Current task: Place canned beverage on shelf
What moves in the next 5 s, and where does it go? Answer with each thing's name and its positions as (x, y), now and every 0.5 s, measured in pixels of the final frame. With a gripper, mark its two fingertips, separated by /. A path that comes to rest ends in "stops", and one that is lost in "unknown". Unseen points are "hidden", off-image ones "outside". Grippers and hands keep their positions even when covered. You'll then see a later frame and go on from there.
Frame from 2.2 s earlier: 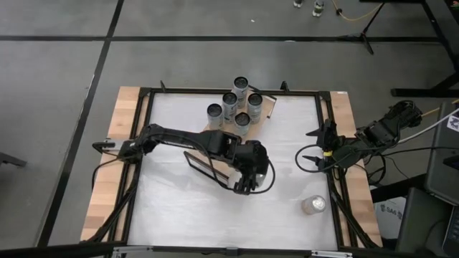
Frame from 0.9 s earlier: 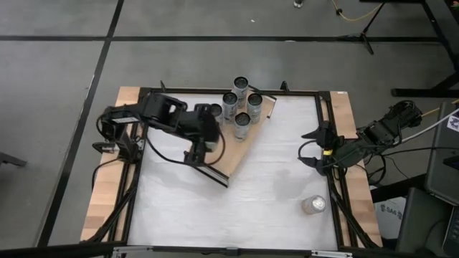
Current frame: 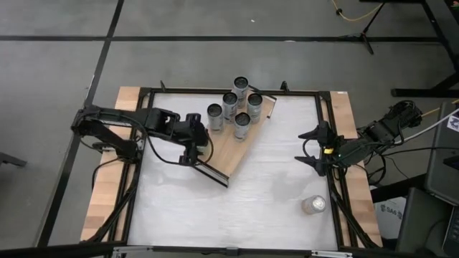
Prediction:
robot's left gripper: (204, 137)/(202, 152) (207, 133)/(204, 149) (206, 132)/(204, 150) (207, 132)/(204, 150) (206, 132)/(204, 150) (207, 131)/(204, 151) (205, 126)/(203, 148) (206, 119)/(206, 141) (231, 129)/(232, 152) (258, 147)/(259, 171) (261, 146)/(264, 169)
robot's right gripper: (295, 157)/(299, 138) (295, 157)/(299, 138) (295, 157)/(299, 138) (295, 157)/(299, 138) (295, 157)/(299, 138) (295, 157)/(299, 138) (295, 158)/(299, 138) (297, 165)/(298, 146) (306, 187)/(299, 169) (310, 206)/(302, 189) (320, 213)/(315, 195)

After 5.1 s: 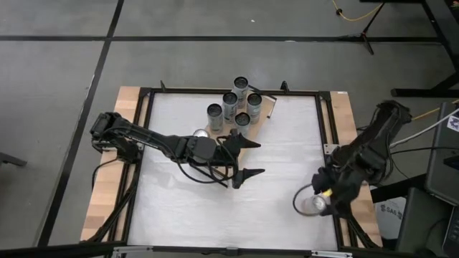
pink and silver beverage can: (313, 205) (313, 205) (313, 205) (313, 205) hidden hidden (290, 192) (282, 191) stops
robot's left gripper: (261, 146)/(264, 169) (260, 145)/(264, 168) (260, 145)/(264, 168) (260, 145)/(264, 168) (260, 145)/(264, 168) (259, 149)/(263, 173) (253, 154)/(259, 178) (250, 150)/(258, 174) stops
robot's right gripper: (321, 215)/(316, 195) (320, 216)/(318, 195) (318, 212)/(317, 191) (315, 214)/(314, 193) (313, 212)/(312, 194) (312, 207)/(306, 193) (294, 194)/(281, 188) (289, 191)/(276, 190) stops

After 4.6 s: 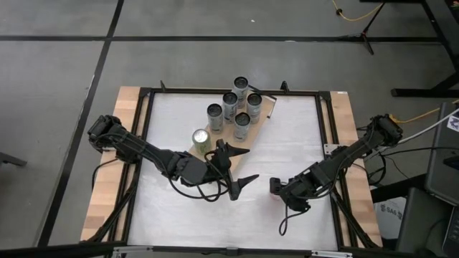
pink and silver beverage can: (281, 191) (281, 191) (281, 191) (282, 191) (283, 191) (283, 191) (283, 191) (283, 191) (276, 191) (253, 174) (243, 166)
robot's left gripper: (250, 151)/(258, 174) (250, 151)/(258, 174) (250, 151)/(258, 174) (250, 151)/(258, 174) (250, 151)/(258, 175) (250, 151)/(258, 175) (250, 151)/(258, 175) (250, 151)/(258, 175) (244, 149)/(252, 173) (219, 134)/(224, 160) (200, 123)/(202, 148)
robot's right gripper: (291, 194)/(273, 191) (290, 195)/(274, 189) (285, 202)/(273, 186) (280, 202)/(276, 182) (281, 200)/(279, 181) (282, 198)/(281, 179) (282, 197)/(281, 179) (281, 196)/(280, 180) (279, 200)/(275, 186) (259, 181)/(254, 166) (247, 159)/(244, 143)

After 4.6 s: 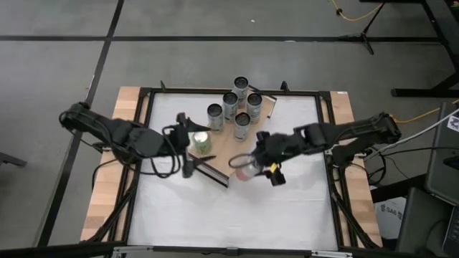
pink and silver beverage can: (247, 170) (242, 165) (236, 160) (231, 156) (229, 157) (228, 157) (228, 156) (226, 153) stops
robot's left gripper: (213, 131)/(218, 156) (197, 122)/(198, 147) (183, 122)/(184, 144) (183, 124)/(183, 144) (183, 123)/(184, 143) (183, 123)/(184, 144) (183, 123)/(184, 144) (183, 123)/(184, 144) (183, 123)/(184, 144) (183, 118)/(185, 139) (185, 121)/(186, 139)
robot's right gripper: (255, 174)/(251, 159) (244, 159)/(241, 143) (237, 159)/(231, 144) (238, 160)/(231, 145) (236, 161)/(229, 147) (235, 161)/(228, 147) (236, 163)/(228, 146) (232, 160)/(225, 142) (231, 156)/(224, 138) (236, 147)/(230, 127) (274, 129)/(273, 107)

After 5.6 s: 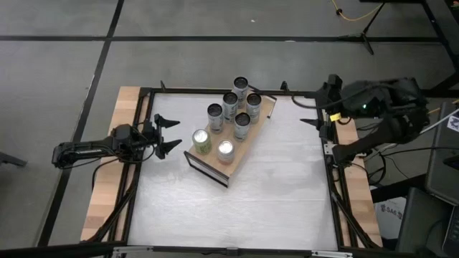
robot's left gripper: (181, 123)/(182, 140) (182, 125)/(183, 143) (183, 128)/(183, 145) (183, 133)/(183, 147) (184, 137)/(184, 144) (184, 137)/(184, 141) (184, 137)/(184, 140) (183, 141)/(182, 145) stops
robot's right gripper: (301, 118)/(305, 97) (297, 134)/(300, 117) (298, 143)/(300, 129) (294, 145)/(294, 138) (290, 143)/(290, 142) stops

